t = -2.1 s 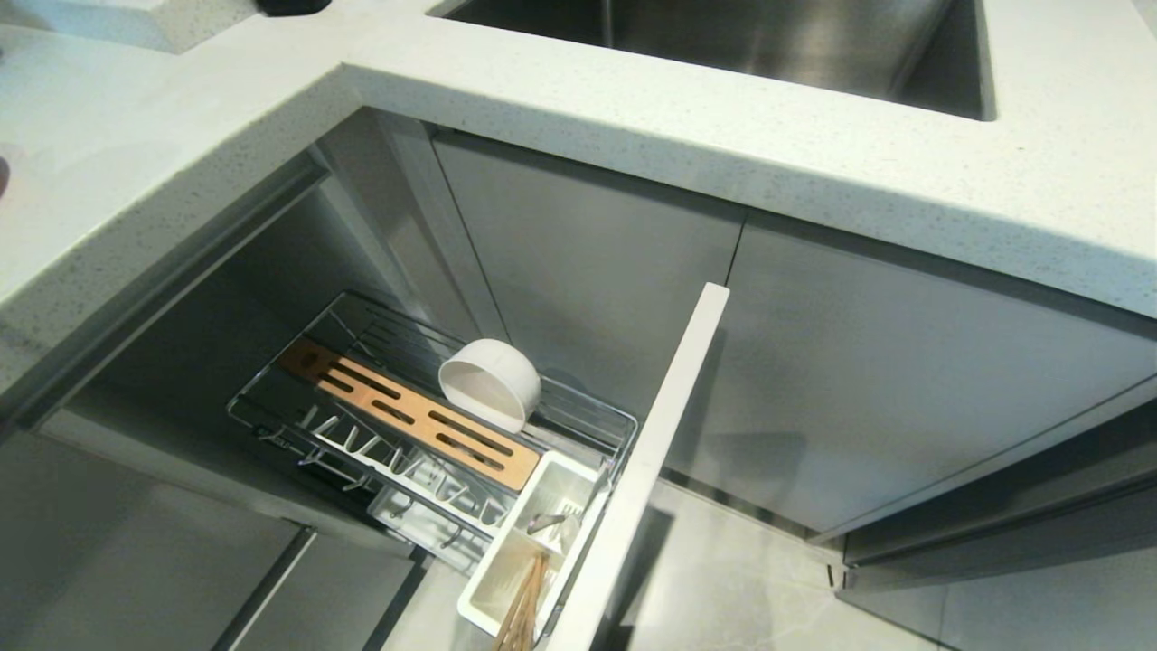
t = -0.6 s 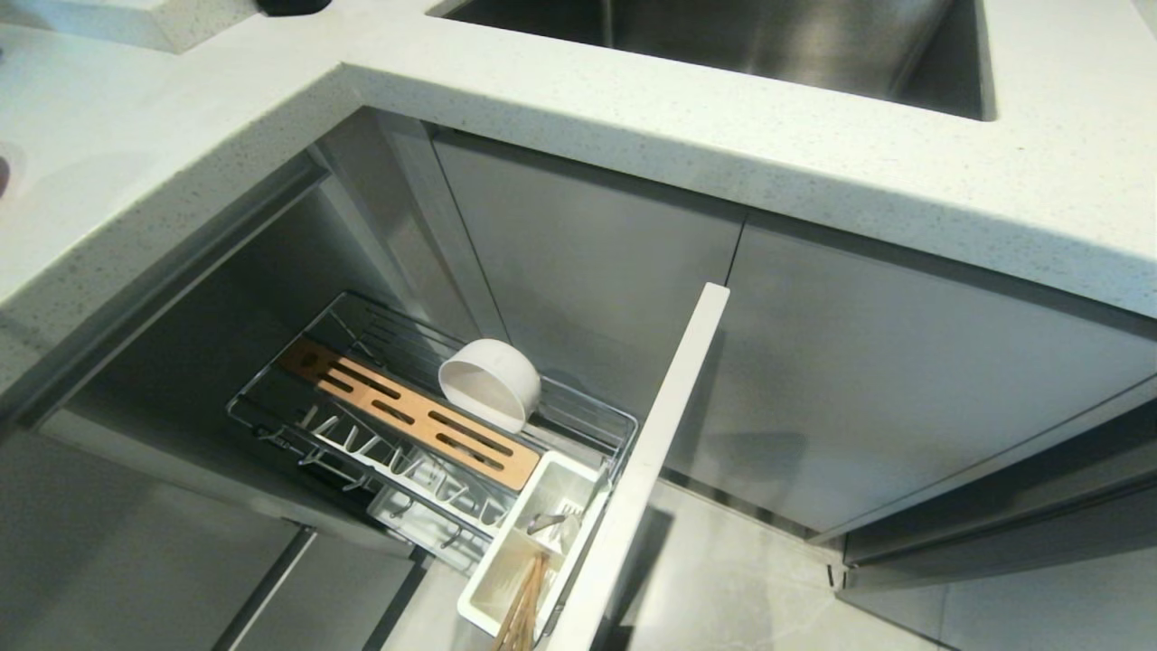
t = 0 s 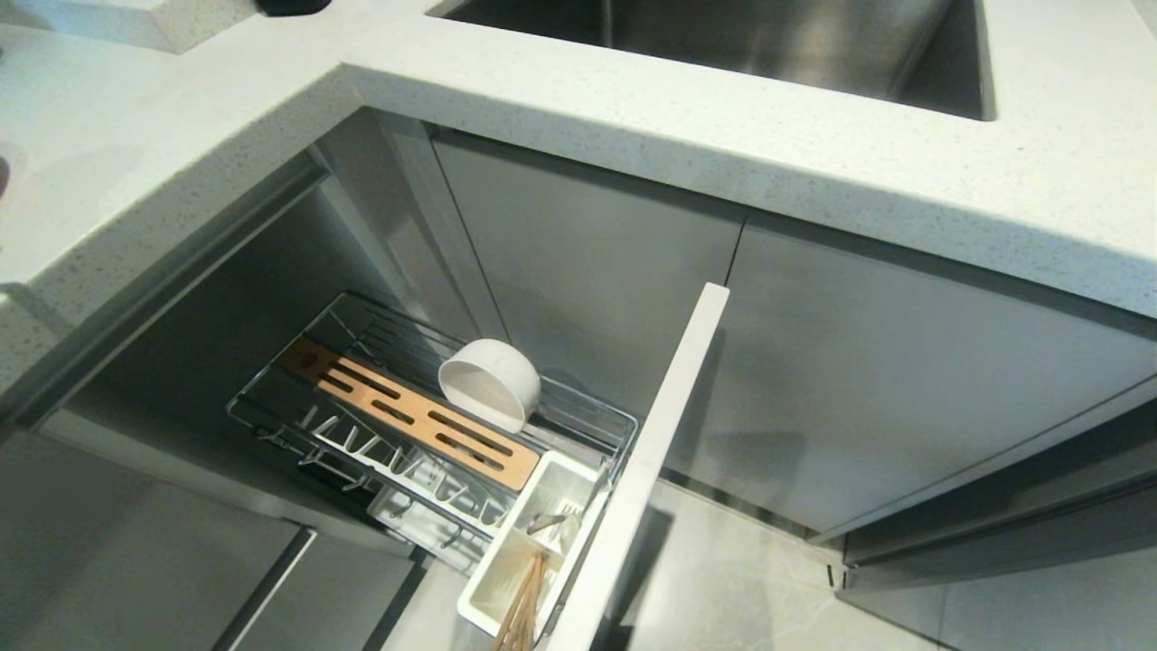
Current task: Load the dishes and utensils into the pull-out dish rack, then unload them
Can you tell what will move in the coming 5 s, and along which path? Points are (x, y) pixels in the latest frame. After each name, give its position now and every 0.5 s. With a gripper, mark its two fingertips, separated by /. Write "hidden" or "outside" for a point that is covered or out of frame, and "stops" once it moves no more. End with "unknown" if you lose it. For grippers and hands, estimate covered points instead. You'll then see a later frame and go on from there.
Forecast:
wooden chopsticks: hidden hidden hidden hidden hidden hidden (159, 235) (165, 423) (219, 538) (285, 619) (334, 641)
robot's left gripper: outside outside outside outside outside outside (90, 199)/(97, 188) (97, 478)/(101, 479) (83, 642)/outside outside outside

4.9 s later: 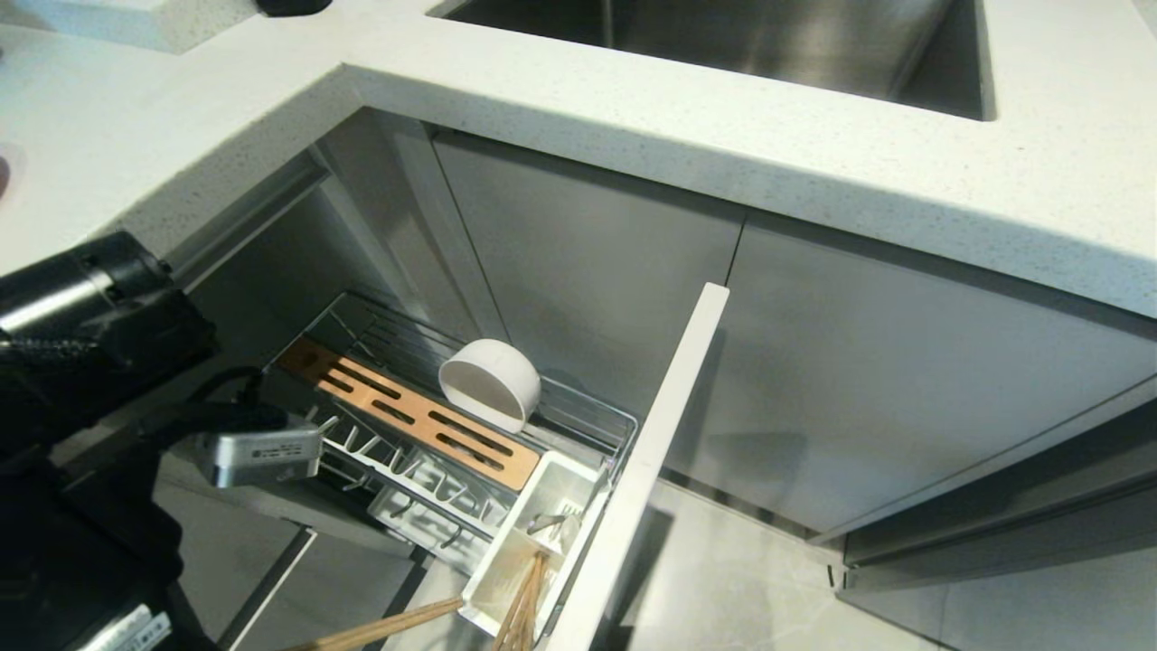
wooden chopsticks: (329, 642) (368, 635) (390, 624) (410, 612) (430, 608) (446, 608) (456, 609) (462, 609) (468, 613) (470, 611) (489, 580)
robot's left gripper: outside outside (373, 641)/(380, 648) (413, 620)/(420, 626) (433, 620)/(441, 626) (455, 620)/(462, 625) (464, 620)/(472, 625) (472, 620)/(479, 624) (479, 622)/(487, 626) (477, 622)/(491, 630) (456, 607)/(517, 640)

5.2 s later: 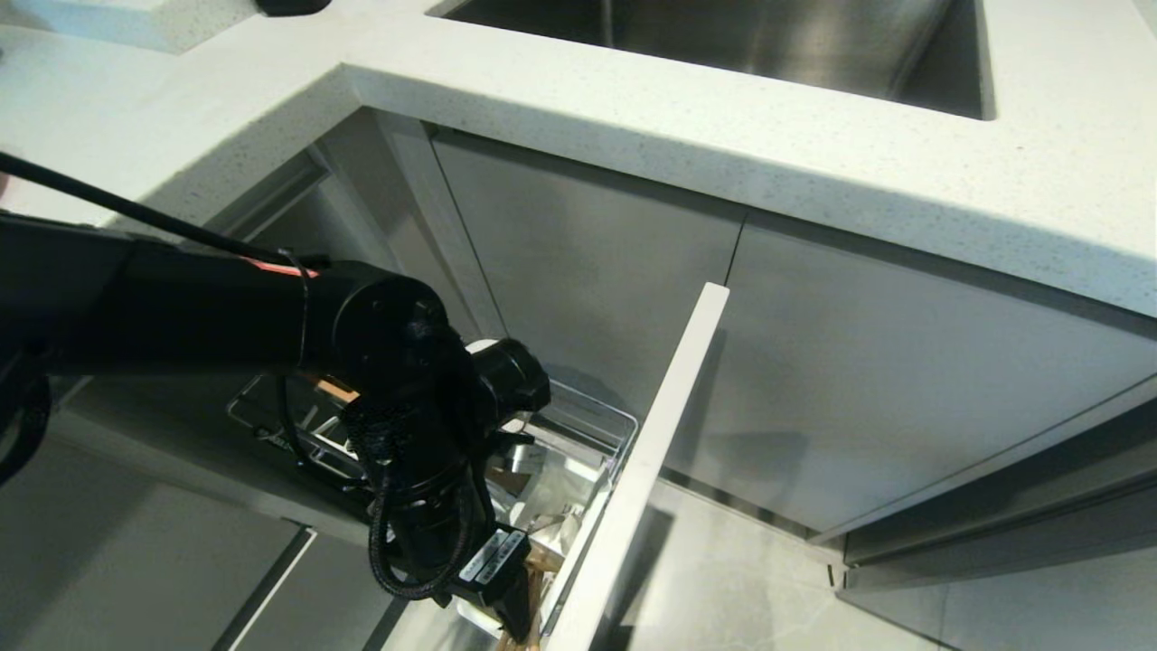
robot's left gripper: (452, 601)/(523, 639) (432, 576)/(518, 621) (386, 536)/(447, 569) (337, 439)/(339, 439) (66, 174)/(68, 174) outside stops

